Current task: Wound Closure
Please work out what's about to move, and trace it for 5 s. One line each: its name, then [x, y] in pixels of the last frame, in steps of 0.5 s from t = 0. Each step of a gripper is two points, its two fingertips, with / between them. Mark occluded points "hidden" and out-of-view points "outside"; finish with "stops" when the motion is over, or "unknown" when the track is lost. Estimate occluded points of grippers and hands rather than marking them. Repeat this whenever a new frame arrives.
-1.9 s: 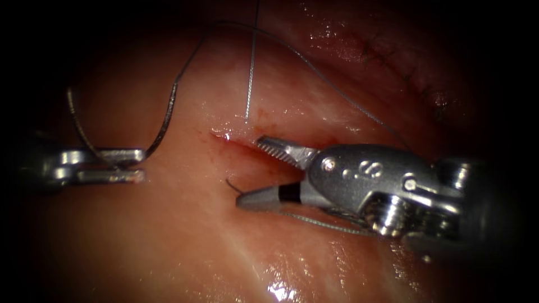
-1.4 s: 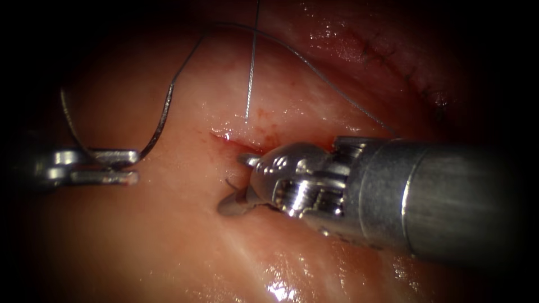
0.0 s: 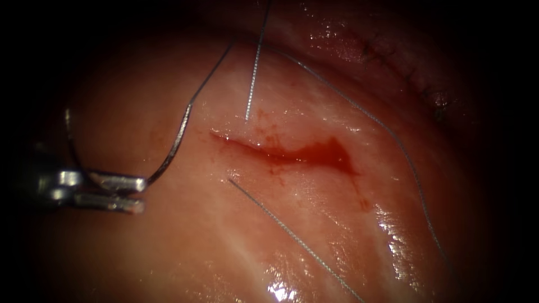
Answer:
curved suture needle: [128, 162] [120, 142] [116, 131] [114, 132] stops
blue-grey suture thread: [313, 149] [315, 146] [302, 139] [302, 139] [302, 139] [302, 139] [302, 139] [299, 139] stops
left gripper: [146, 183]/[143, 206] [136, 161]/[134, 182] [126, 148]/[123, 169] [124, 150]/[120, 170] [119, 149]/[116, 170] stops
right gripper: outside [440, 264]/[438, 268] outside [488, 191]/[491, 248] [284, 135]/[281, 195] [234, 169]/[235, 214] [224, 211]/[225, 231] [226, 273]/[226, 277] [269, 230]/[266, 278] [243, 173]/[237, 230] [210, 173]/[207, 199]

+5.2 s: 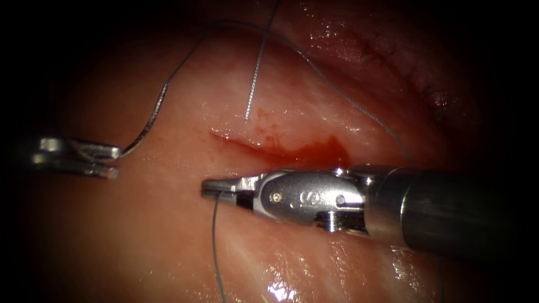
right gripper: [202, 183]/[201, 193] [188, 253]/[187, 262] outside [293, 209]/[281, 268] [263, 190]/[253, 246] [213, 160]/[205, 211] [202, 226]/[201, 235] [180, 302]/[180, 302] outside [268, 175]/[254, 231] [228, 149]/[218, 188]

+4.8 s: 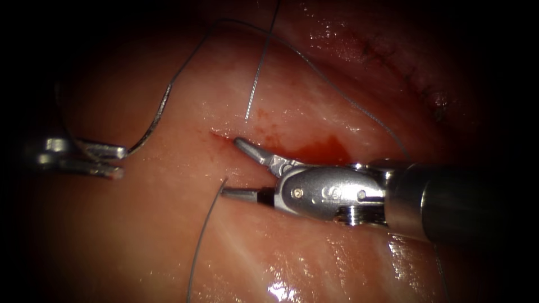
right gripper: [235, 141]/[221, 193] [218, 161]/[213, 181] [217, 183]/[216, 191] [192, 249]/[192, 258] [175, 290]/[174, 296] [238, 248]/[232, 285] [263, 186]/[254, 241] [236, 172]/[230, 206] [213, 189]/[212, 197] [187, 244]/[187, 251] [163, 302]/[163, 302]

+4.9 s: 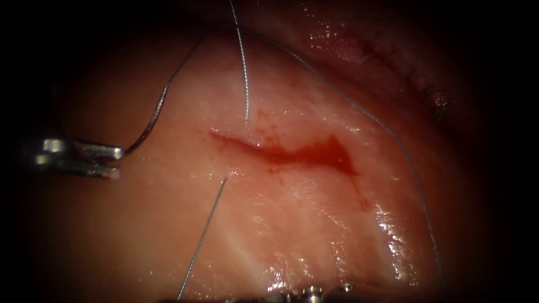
curved suture needle: [110, 136] [110, 136] [110, 136] [110, 135] [110, 135] [110, 134] [110, 133] [110, 134] [128, 69] [131, 68] [135, 66]
blue-grey suture thread: [286, 141] [284, 141] [284, 141] [284, 142] [285, 145] [286, 148] [286, 151] [286, 153] [264, 153] stops
left gripper: [123, 153]/[120, 174] [122, 153]/[119, 174] [122, 153]/[119, 173] [121, 153]/[119, 173] [122, 153]/[119, 173] [122, 152]/[119, 173] [122, 151]/[119, 173] [123, 151]/[120, 173] [150, 79]/[149, 95] [137, 60]/[143, 98] [125, 40]/[136, 101]
right gripper: [163, 302]/[163, 302] outside [253, 230]/[244, 286] [240, 182]/[229, 231] [213, 216]/[206, 251] [186, 250]/[183, 270] [160, 284]/[159, 293] [178, 266]/[177, 275] [229, 252]/[221, 302] [239, 247]/[231, 300] [249, 242]/[240, 297]

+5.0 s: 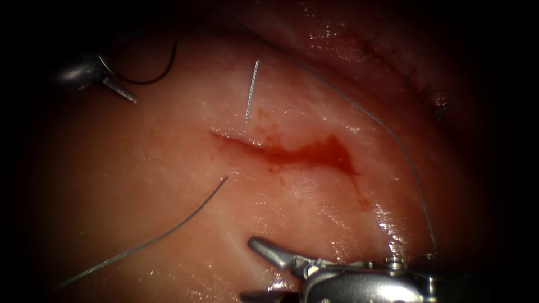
curved suture needle: [135, 66] [130, 79] stops
left gripper: [125, 40]/[136, 101] outside [114, 61]/[127, 92] [173, 99]/[168, 129] [174, 100]/[168, 130] [173, 102]/[167, 130] [164, 119]/[155, 157] [155, 136]/[144, 184] [147, 153]/[132, 211] [150, 176]/[134, 249] [154, 199]/[136, 288]
right gripper: [249, 242]/[240, 297] [254, 231]/[244, 288] [295, 101]/[272, 157] [277, 88]/[258, 121] [238, 101]/[237, 106] [242, 84]/[239, 89] [273, 74]/[267, 90] [305, 63]/[295, 91] [336, 53]/[323, 93] [330, 94]/[318, 136] [325, 134]/[313, 180]

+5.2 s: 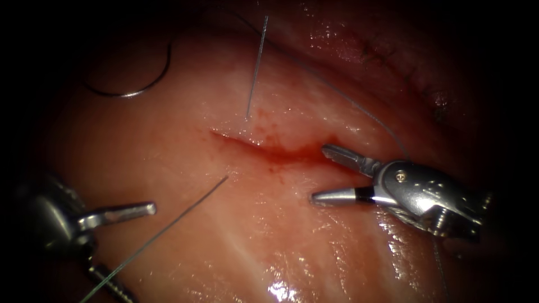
blue-grey suture thread: [268, 150] [266, 150] [270, 146] [273, 145] [273, 145] [279, 143] [283, 140] stops
left gripper: [156, 208]/[137, 302] [155, 257]/[150, 271] [215, 188]/[209, 202] [242, 183]/[237, 198] [243, 188]/[239, 202] [228, 155]/[194, 238] [206, 128]/[157, 262] [198, 148]/[163, 256] [208, 198]/[180, 263] [200, 237]/[184, 285] [192, 271]/[187, 285]
right gripper: [323, 151]/[312, 198] [325, 154]/[314, 203] [305, 152]/[292, 210] [269, 151]/[255, 211] [239, 159]/[232, 199] [252, 152]/[249, 172] [274, 137]/[273, 146] [288, 124]/[286, 132] [291, 121]/[289, 130] stops

